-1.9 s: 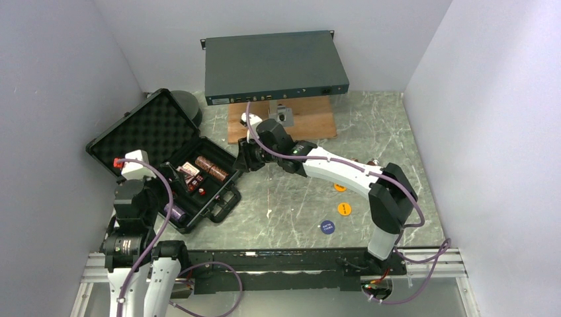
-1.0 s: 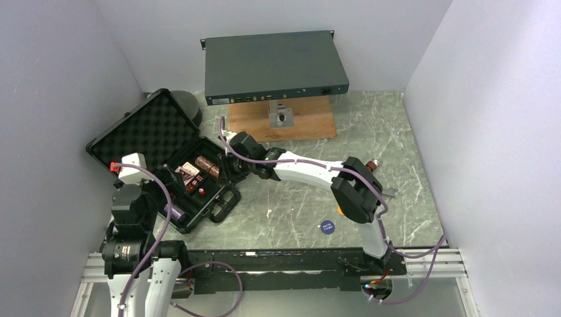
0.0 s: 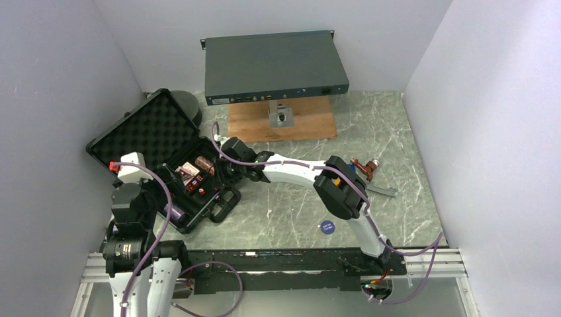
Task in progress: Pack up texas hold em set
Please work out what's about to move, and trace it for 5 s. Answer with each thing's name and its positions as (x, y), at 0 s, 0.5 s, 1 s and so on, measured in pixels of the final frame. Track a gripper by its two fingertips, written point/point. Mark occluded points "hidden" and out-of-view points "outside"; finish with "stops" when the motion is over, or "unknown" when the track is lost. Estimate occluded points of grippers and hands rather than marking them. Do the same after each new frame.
robot's right gripper: (213, 186)/(217, 185) (212, 188)/(218, 185) (209, 188)/(218, 184) (209, 190)/(221, 183) (221, 193)/(238, 181) (257, 189)/(277, 179) (292, 188)/(316, 182) (328, 176)/(346, 181) (337, 173)/(356, 181) (339, 169)/(355, 176) (341, 165)/(355, 172)

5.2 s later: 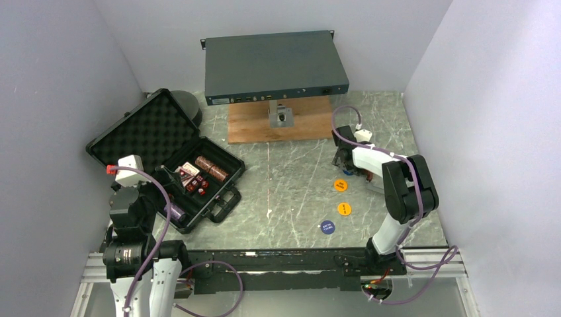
blue round button: (349, 169) (348, 169) (348, 169) (348, 170) (346, 171) (342, 165) (339, 164) hidden hidden hidden (201, 185)
robot's left gripper: (151, 182)/(179, 173) (151, 182)/(179, 173) (151, 182)/(179, 173) (152, 182)/(179, 173) (153, 182)/(180, 173) (153, 182)/(180, 172) (152, 182)/(180, 172) (152, 182)/(180, 172) (144, 185)/(172, 174) (135, 192)/(162, 177) (133, 192)/(161, 176)
robot's right gripper: (342, 165)/(355, 171) (343, 165)/(355, 171) (344, 165)/(355, 172) (345, 166)/(354, 171) (342, 167)/(352, 172) (338, 159)/(348, 165) (322, 156)/(332, 159) (291, 162)/(301, 163) (253, 168)/(264, 166) (213, 178)/(223, 174) (194, 184)/(204, 180)

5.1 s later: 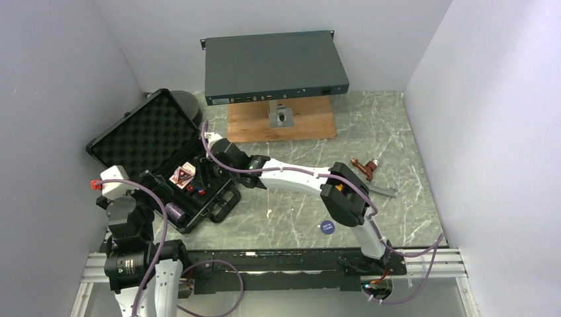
blue round button: (201, 185) hidden (208, 166) (211, 161) stops
robot's right gripper: (193, 184)/(203, 180) (197, 170)/(207, 167) (207, 159)/(217, 157) (205, 161)/(215, 159) (210, 156)/(211, 156) (213, 156)/(217, 156) (221, 155)/(225, 154) (234, 156)/(238, 155) (263, 165)/(272, 162) (290, 170)/(314, 167) (320, 171)/(344, 177)

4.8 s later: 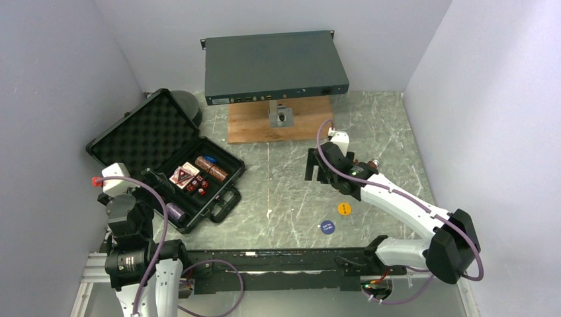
orange big blind button: hidden hidden (340, 185) (340, 185) (341, 186) (342, 186) (339, 185) (322, 183) (312, 182) stops
robot's right gripper: (310, 171)/(335, 173) (327, 180)/(349, 188) (332, 183)/(352, 193) (333, 184)/(351, 192) (336, 183)/(350, 188) (336, 181)/(349, 186) (336, 181)/(347, 185) (317, 179)/(327, 181) (306, 179)/(323, 180) (304, 183)/(320, 182) (307, 183)/(319, 182)

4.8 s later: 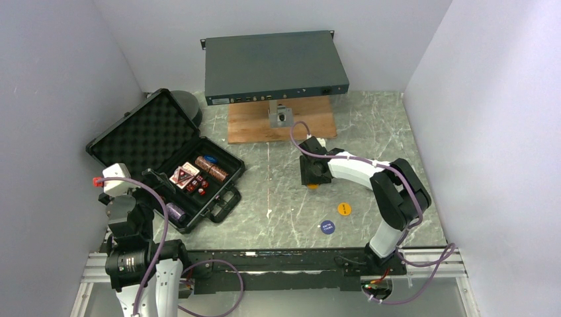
orange big blind button: (313, 183) (312, 183) (310, 181) hidden hidden (235, 165) (204, 183) (181, 196) stops
robot's left gripper: (137, 189)/(164, 174) (137, 189)/(164, 174) (137, 189)/(164, 174) (137, 189)/(164, 174) (137, 189)/(164, 174) (137, 188)/(164, 174) (139, 188)/(166, 174) (139, 187)/(166, 174) (141, 186)/(168, 172) (139, 187)/(166, 172) (168, 174)/(193, 170)
robot's right gripper: (306, 183)/(319, 182) (307, 183)/(318, 182) (304, 181)/(315, 180) (291, 172)/(302, 171) (263, 165)/(273, 163) (235, 163)/(245, 161) (221, 165)/(229, 163) (217, 164)/(225, 162) (220, 175)/(233, 170) (245, 174)/(265, 167) (286, 166)/(311, 161)

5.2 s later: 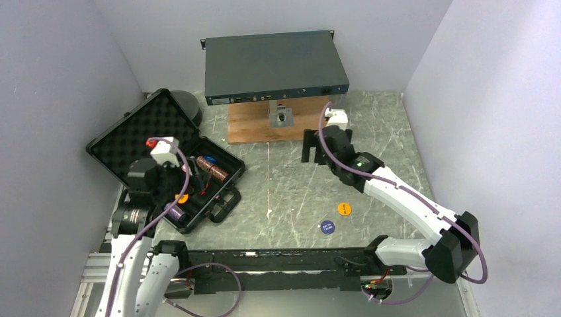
robot's left gripper: (187, 174)/(210, 174) (244, 186)/(265, 197) (290, 193)/(307, 210) (311, 203)/(327, 221) (321, 216)/(335, 232) (321, 218)/(335, 233) (324, 218)/(337, 231) (320, 220)/(332, 230) (321, 221)/(331, 229) (320, 220)/(330, 228) (312, 221)/(319, 226)
robot's right gripper: (304, 150)/(330, 149) (329, 143)/(356, 148) (349, 138)/(373, 151) (360, 140)/(382, 157) stops

